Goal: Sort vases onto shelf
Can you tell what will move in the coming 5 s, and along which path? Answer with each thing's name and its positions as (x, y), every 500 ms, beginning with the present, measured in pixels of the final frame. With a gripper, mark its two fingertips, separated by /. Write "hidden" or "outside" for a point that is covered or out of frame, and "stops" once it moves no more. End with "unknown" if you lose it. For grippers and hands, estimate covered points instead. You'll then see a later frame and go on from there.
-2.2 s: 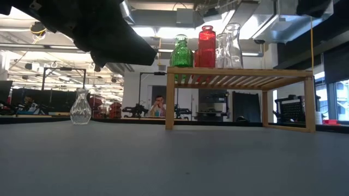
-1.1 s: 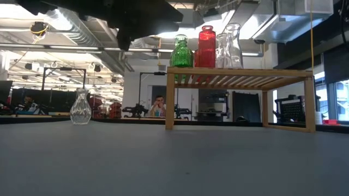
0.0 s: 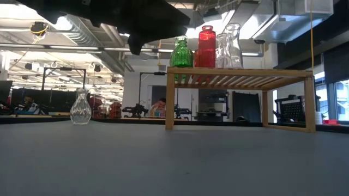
clear conical fluted vase: hidden hidden hidden (341, 85) (335, 92) (334, 94) (334, 94) (334, 94) (334, 94) (334, 94) (323, 75)
robot's right gripper: outside outside outside outside/(347, 48) (328, 57)/(318, 62) outside/(331, 49) outside outside outside/(330, 70) (314, 68)/(305, 78) (308, 73)/(306, 75)

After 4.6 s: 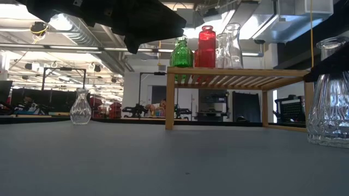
clear conical fluted vase: (334, 94) (320, 70) (307, 46) (291, 30) (271, 26) (255, 37) (244, 45) (237, 49) stops
robot's left gripper: (184, 33)/(186, 25) (184, 33)/(186, 25) (178, 18)/(178, 7) (176, 6)/outside (176, 9)/outside (178, 12)/(178, 1) (178, 13)/(179, 3) (179, 16)/(180, 5) (179, 14)/(180, 3) (179, 13)/(180, 2) (183, 16)/(185, 6)
robot's right gripper: (312, 70)/(304, 79) (309, 72)/(307, 75) (305, 37)/(303, 41) (267, 6)/(267, 9) (258, 7)/(260, 9) (245, 25)/(247, 26) (234, 48)/(236, 49) (231, 51)/(232, 52) (229, 51)/(233, 53) (233, 35)/(240, 39) outside

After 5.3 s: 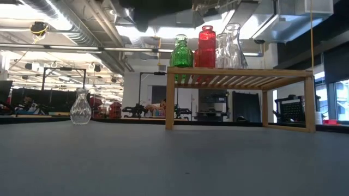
clear round embossed vase: hidden hidden hidden hidden hidden (1, 68) (100, 46) (153, 66) (184, 85) (191, 89) (191, 89)
robot's left gripper: (192, 7)/outside outside outside outside outside outside (93, 16)/(92, 12) (156, 27)/(156, 24) (185, 48)/(189, 41) (193, 19)/(197, 9) (156, 4)/outside
robot's right gripper: outside outside outside outside outside outside outside outside/(310, 12) outside/(321, 2) outside/(319, 3) outside/(306, 21)

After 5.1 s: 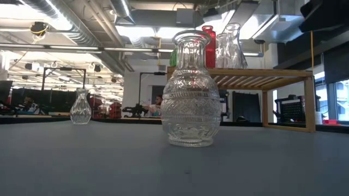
clear round embossed vase: (191, 89) (191, 89) (191, 89) (191, 89) (189, 89) (198, 67) (237, 28) (264, 4) (274, 1) (279, 2) (280, 9)
robot's left gripper: (142, 2)/outside (147, 56)/(148, 50) (155, 63)/(155, 56) (156, 69)/(158, 63) (156, 69)/(157, 63) (153, 68)/(154, 61) (153, 67)/(154, 60) (153, 67)/(154, 60) (153, 67)/(154, 60) (154, 67)/(156, 60) (156, 68)/(158, 61)
robot's right gripper: (346, 3)/(303, 28) (290, 28)/(266, 45) (234, 35)/(222, 52) (188, 49)/(187, 62) (179, 62)/(180, 67) (188, 41)/(188, 47) outside outside outside outside outside

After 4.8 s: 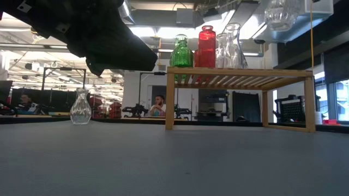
clear round embossed vase: (282, 4) (276, 16) (266, 33) (251, 50) (250, 51) stops
robot's left gripper: (155, 67)/(157, 61) (161, 70)/(164, 65) (163, 73)/(166, 68) (163, 73)/(166, 68) (163, 73)/(166, 68) (163, 73)/(166, 68) (163, 73)/(166, 68) (163, 73)/(166, 69) (170, 83)/(175, 76) (162, 63)/(164, 52) (139, 50)/(142, 40)
robot's right gripper: outside (271, 2)/(272, 5) (258, 22)/(261, 25) (243, 40)/(246, 43) (240, 44)/(242, 46) (236, 45)/(241, 48) (237, 36)/(243, 41) (246, 13)/(250, 21) outside/(256, 7) outside outside

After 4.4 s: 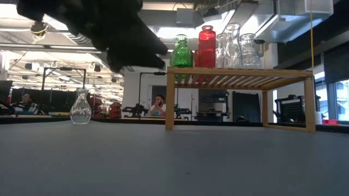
clear teardrop vase: (81, 107) (81, 107) (81, 107) (81, 107) (80, 107) (77, 107) (96, 92) (115, 77) (135, 62) (150, 72) (165, 82)
robot's left gripper: (166, 68)/(169, 56) (141, 54)/(144, 44) (109, 51)/(115, 49) (85, 76)/(91, 79) (86, 82)/(92, 85) (77, 99)/(83, 101) (89, 96)/(90, 96) (107, 79)/(108, 79) (126, 47)/(126, 46) (165, 51)/(164, 50) (165, 65)/(165, 64)

